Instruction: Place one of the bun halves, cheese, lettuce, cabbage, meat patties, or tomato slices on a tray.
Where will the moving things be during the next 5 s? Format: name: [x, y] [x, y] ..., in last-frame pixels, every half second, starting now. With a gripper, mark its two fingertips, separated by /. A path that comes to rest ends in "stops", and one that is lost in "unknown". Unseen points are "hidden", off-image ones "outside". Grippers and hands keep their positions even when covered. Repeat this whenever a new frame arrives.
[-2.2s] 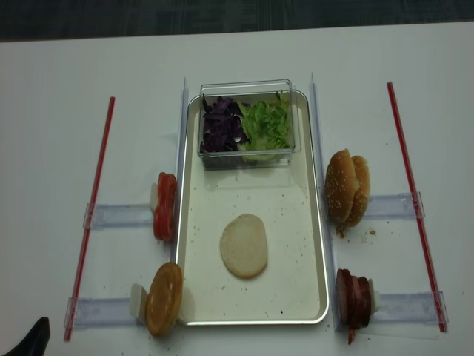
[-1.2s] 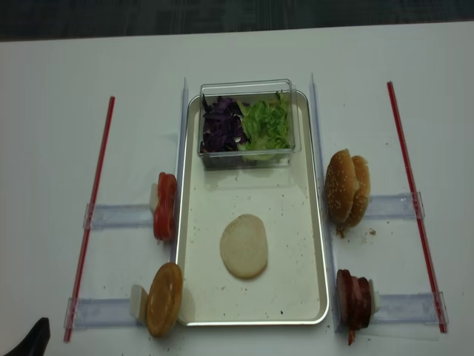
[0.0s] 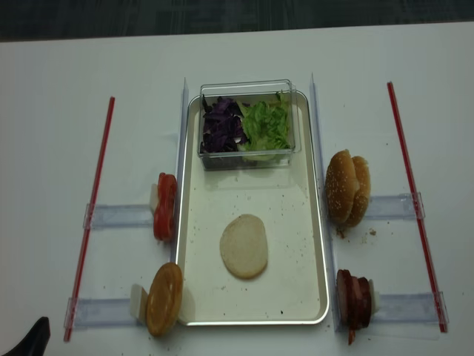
right gripper: outside outside [402, 65]/[445, 64] [385, 84]/[424, 84] [382, 95]/[420, 94] [378, 95]/[413, 94] [363, 96]/[391, 92] [311, 100]/[338, 88] [276, 132]/[294, 122] [267, 136]/[283, 128] [261, 129]/[277, 122]

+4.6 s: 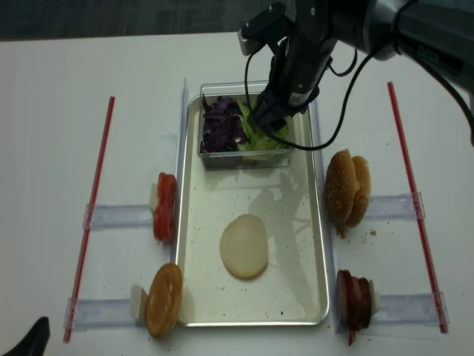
green lettuce leaf: [265, 128] [265, 128] [265, 128] [265, 129] [266, 131] [267, 131] [267, 131] [268, 130] [269, 124] [267, 106] [263, 85]
right gripper: [267, 136]/[282, 128] [259, 128]/[276, 122] [254, 127]/[272, 121] [256, 135]/[273, 127] [258, 136]/[274, 129] [263, 132]/[271, 129] [267, 131]/[270, 130] [267, 130]/[271, 128] [270, 118]/[274, 117] [266, 94]/[270, 92] [261, 71]/[265, 70]

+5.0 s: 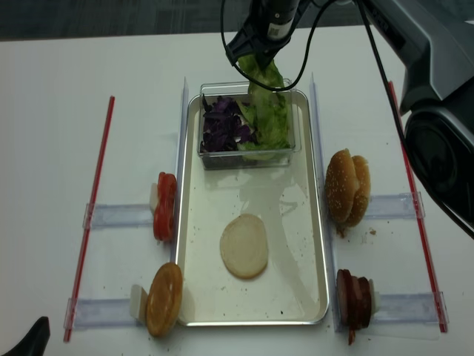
green lettuce leaf: [262, 83] [261, 88] [260, 94] [259, 99] [256, 140] [253, 182] [250, 224] [250, 230] [248, 239] [247, 244] [249, 243]
right gripper: [261, 70]/[264, 68] [260, 76]/[264, 75] [259, 83]/[263, 81] [259, 89]/[262, 88] [254, 130]/[258, 129] [249, 172]/[254, 170] [245, 215]/[249, 212] [244, 221]/[248, 219] [243, 231]/[248, 229] [245, 235]/[249, 233] [248, 232]/[252, 229]

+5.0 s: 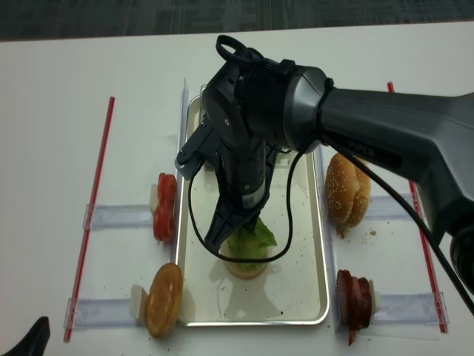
green lettuce leaf: [249, 243] [247, 248] [246, 251] [245, 255] [243, 257] [242, 257] [241, 257] stops
right gripper: [248, 231]/[253, 229] [246, 237]/[250, 235] [245, 241]/[250, 239] [243, 244]/[248, 242] [241, 245]/[246, 243] [240, 247]/[245, 244] [239, 249]/[245, 246] [238, 251]/[245, 247] [238, 251]/[247, 244] [241, 243]/[264, 219] [234, 223]/[268, 183]

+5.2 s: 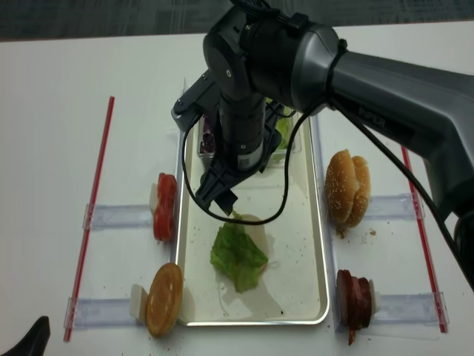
right gripper: [228, 215]/[263, 172] [213, 186]/[253, 143] [216, 169]/[256, 128] [274, 110]/[312, 85] [336, 75]/[379, 59] [390, 58]/[435, 49] [402, 59]/[447, 52] [408, 80]/[455, 74] [425, 102]/[468, 96] outside outside

